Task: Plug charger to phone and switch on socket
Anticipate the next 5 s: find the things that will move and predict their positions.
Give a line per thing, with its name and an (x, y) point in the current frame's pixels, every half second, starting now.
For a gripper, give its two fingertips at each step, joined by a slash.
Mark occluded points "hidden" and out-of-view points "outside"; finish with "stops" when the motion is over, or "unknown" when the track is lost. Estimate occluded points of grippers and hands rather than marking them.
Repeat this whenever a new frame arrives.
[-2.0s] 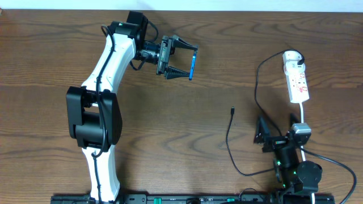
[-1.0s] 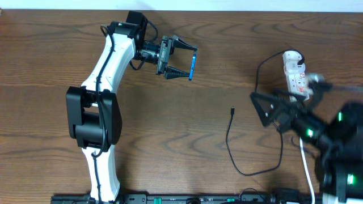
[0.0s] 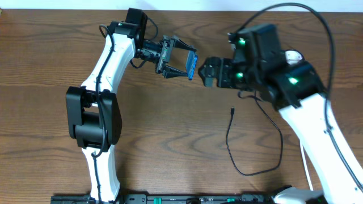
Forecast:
blue smartphone: (192, 65) (189, 64) (189, 64) (189, 65) (189, 65) (189, 65) (189, 65) (189, 65) (191, 62) (196, 52) (201, 42)
robot's left gripper: (188, 72)/(195, 52) (185, 73)/(193, 53) (185, 73)/(192, 53) (186, 74)/(193, 54) (186, 74)/(194, 55) (186, 74)/(194, 55) (186, 74)/(194, 55) (186, 74)/(194, 55) (185, 78)/(196, 50) (190, 66)/(198, 40) (202, 54)/(208, 27)
robot's right gripper: (199, 71)/(228, 74) (184, 63)/(214, 67) (181, 61)/(208, 66) (183, 61)/(200, 65) (188, 61)/(196, 63) (190, 63)/(196, 64) (190, 64)/(194, 65) (191, 65)/(191, 65) (197, 62)/(197, 62) (213, 52)/(213, 52) (208, 41)/(208, 41)

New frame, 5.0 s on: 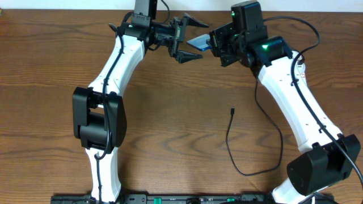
blue smartphone: (201, 42) (204, 35) (201, 36) (201, 38) (201, 39) (201, 39) (202, 39) (199, 46) (194, 57) (193, 60) (192, 60)
robot's left gripper: (202, 54)/(208, 27) (203, 51)/(207, 28) (203, 48)/(206, 31) (204, 44)/(205, 35) (203, 39)/(204, 37) (202, 38)/(203, 37) (201, 37)/(201, 36) (197, 50)/(198, 49) (192, 60)/(193, 59) stops
robot's right gripper: (208, 41)/(208, 41) (211, 35)/(211, 35) (208, 36)/(208, 36) (208, 38)/(208, 38) (208, 37)/(208, 37) (207, 33)/(207, 41) (220, 19)/(235, 44) (234, 71)/(260, 82) (222, 102)/(240, 109) (226, 112)/(239, 117) (226, 113)/(238, 118)

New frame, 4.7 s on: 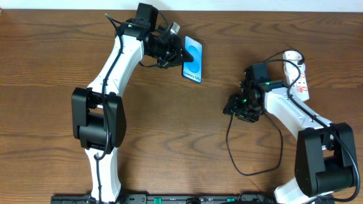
blue smartphone: (192, 60) (192, 61) (192, 61) (192, 61) (192, 61) (199, 47) (210, 24) (218, 13) (228, 16) stops
black charger cable: (261, 117) (261, 117) (261, 117) (261, 117) (261, 117) (259, 115) (255, 112) (251, 106) (248, 101) (244, 98) (243, 98)
robot's left gripper: (191, 60)/(192, 59) (191, 60)/(192, 60) (191, 60)/(192, 60) (191, 60)/(192, 60) (191, 60)/(192, 60) (192, 59)/(192, 58) (209, 23)/(209, 23) (217, 11)/(217, 11) (232, 18)/(232, 18) (232, 13)/(232, 13) (227, 17)/(227, 17)
robot's right gripper: (224, 112)/(237, 117) (227, 113)/(239, 118) (226, 112)/(238, 117) (228, 114)/(235, 117) (230, 115)/(233, 116) (231, 117)/(231, 117) (222, 102)/(222, 102) (223, 87)/(223, 87) (226, 80)/(226, 80) (227, 72)/(227, 72) (226, 80)/(226, 80)

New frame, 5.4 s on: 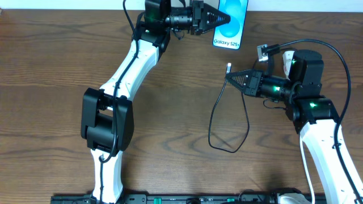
blue smartphone: (231, 18) (237, 24) stops
robot's left gripper: (229, 19)/(229, 18) (236, 26)/(236, 26) stops
robot's right gripper: (227, 76)/(227, 76) (225, 75)/(225, 75) (227, 70)/(227, 70) stops

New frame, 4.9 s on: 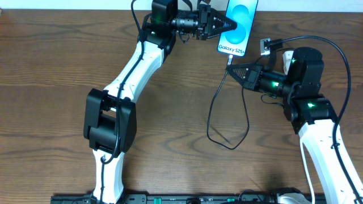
blue smartphone: (238, 25) (238, 24) (237, 24) (237, 24) (237, 24) (236, 23) (236, 23) (235, 22) (235, 22) (235, 23) (212, 30)
black charger cable: (243, 96) (242, 96) (242, 95) (242, 95) (242, 95) (242, 95) (243, 95) (243, 95) (238, 92) (228, 82) (225, 80)
robot's right gripper: (228, 68)/(228, 68) (226, 67)/(226, 67) (226, 66)/(226, 66) (227, 66)/(227, 66) (227, 65)/(227, 65) (228, 64)/(228, 64) (228, 64)/(228, 64) (228, 63)/(228, 63) (228, 63)/(228, 63) (227, 60)/(227, 60) (233, 66)/(233, 66)

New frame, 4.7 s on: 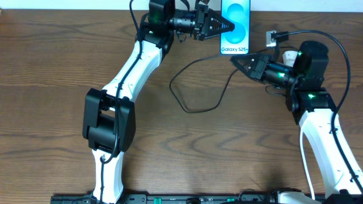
blue smartphone: (235, 24) (200, 34) (169, 47) (150, 64) (140, 71) stops
black charger cable: (226, 76) (225, 82) (225, 86) (225, 86) (225, 86) (225, 86) (226, 87) (235, 97) (245, 104) (248, 109) (248, 110)
robot's left gripper: (234, 27)/(234, 27) (216, 23)/(216, 23) (168, 54)/(169, 54) (144, 66)/(145, 66) (139, 69)/(140, 69) stops
robot's right gripper: (232, 59)/(232, 59) (235, 72)/(236, 73) (226, 76)/(247, 87) (206, 44)/(232, 50) (189, 44)/(203, 51) (192, 50)/(204, 58) (195, 61)/(201, 64) (209, 83)/(210, 83) (216, 97)/(216, 97) (211, 110)/(217, 109) (198, 99)/(224, 100)

